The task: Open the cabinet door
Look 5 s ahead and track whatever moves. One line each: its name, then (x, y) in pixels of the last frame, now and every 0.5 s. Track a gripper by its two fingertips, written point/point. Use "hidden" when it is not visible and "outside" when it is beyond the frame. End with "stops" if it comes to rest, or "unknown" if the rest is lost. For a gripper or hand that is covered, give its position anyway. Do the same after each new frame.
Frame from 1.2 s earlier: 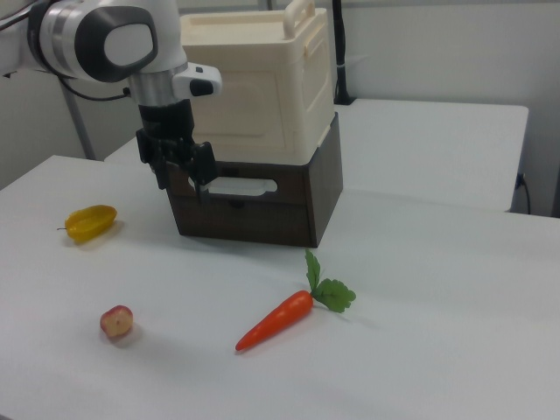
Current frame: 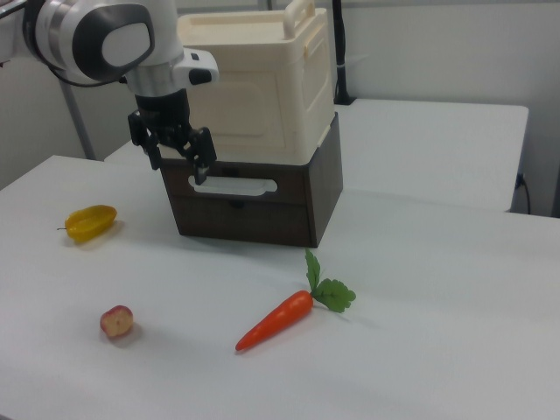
cream cabinet door with orange handle: (220, 111) (220, 111) (220, 111) (220, 111) (220, 111) (219, 112) (216, 114) (221, 122) (226, 130) (231, 138) (237, 140)
black robot gripper: (156, 168)/(199, 184) (141, 148)/(184, 154) (145, 133)/(177, 136) (154, 119)/(173, 120) (159, 115)/(171, 116) (160, 116)/(168, 117) (152, 124)/(161, 125) (156, 148)/(178, 154) (161, 171)/(195, 182) (162, 192)/(209, 207) (142, 185)/(186, 198)

